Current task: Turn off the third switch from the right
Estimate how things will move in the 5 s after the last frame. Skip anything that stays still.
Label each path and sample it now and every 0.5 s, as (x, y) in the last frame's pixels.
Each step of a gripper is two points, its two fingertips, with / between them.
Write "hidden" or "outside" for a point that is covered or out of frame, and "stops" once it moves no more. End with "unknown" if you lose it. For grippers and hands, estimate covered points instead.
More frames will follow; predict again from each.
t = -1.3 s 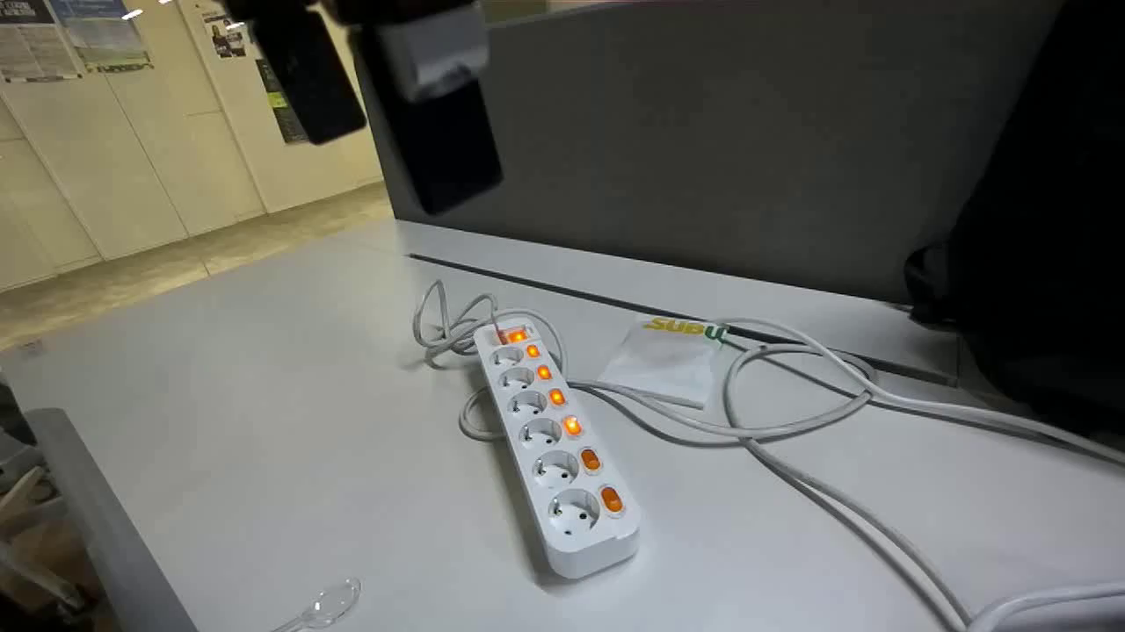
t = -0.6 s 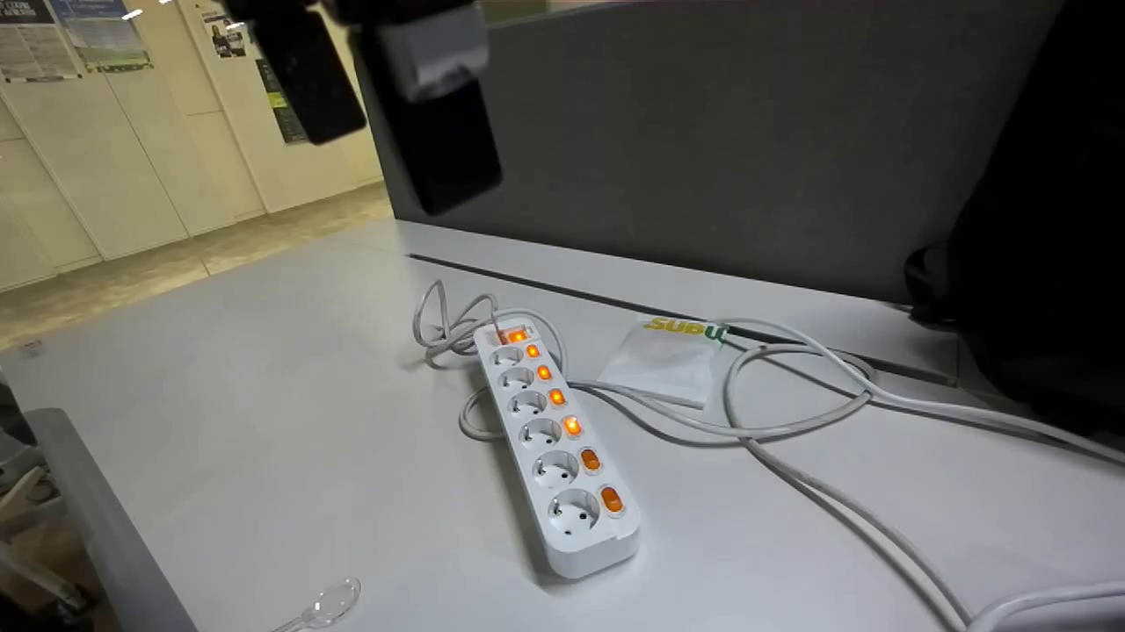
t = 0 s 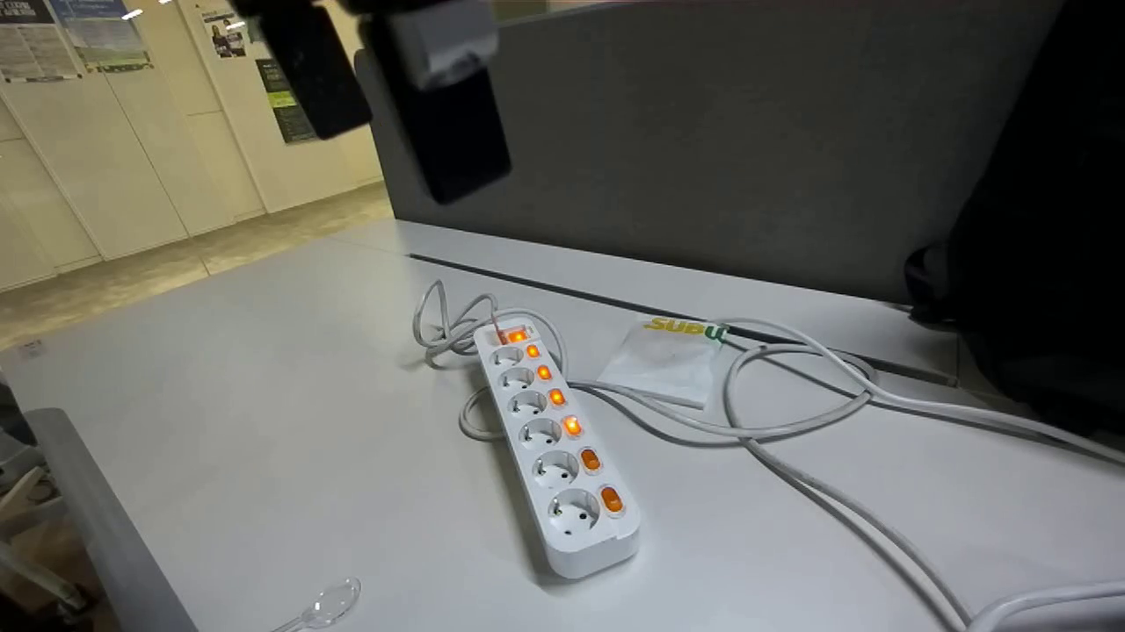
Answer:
black two-finger gripper: (345, 126)/(471, 186) (462, 205)/(560, 254) (569, 304)/(629, 341) (604, 342)/(618, 348) (596, 370)/(606, 375) (566, 383)/(574, 387) (565, 381)/(571, 385) (588, 379)/(593, 383) (578, 409)/(582, 413) stops

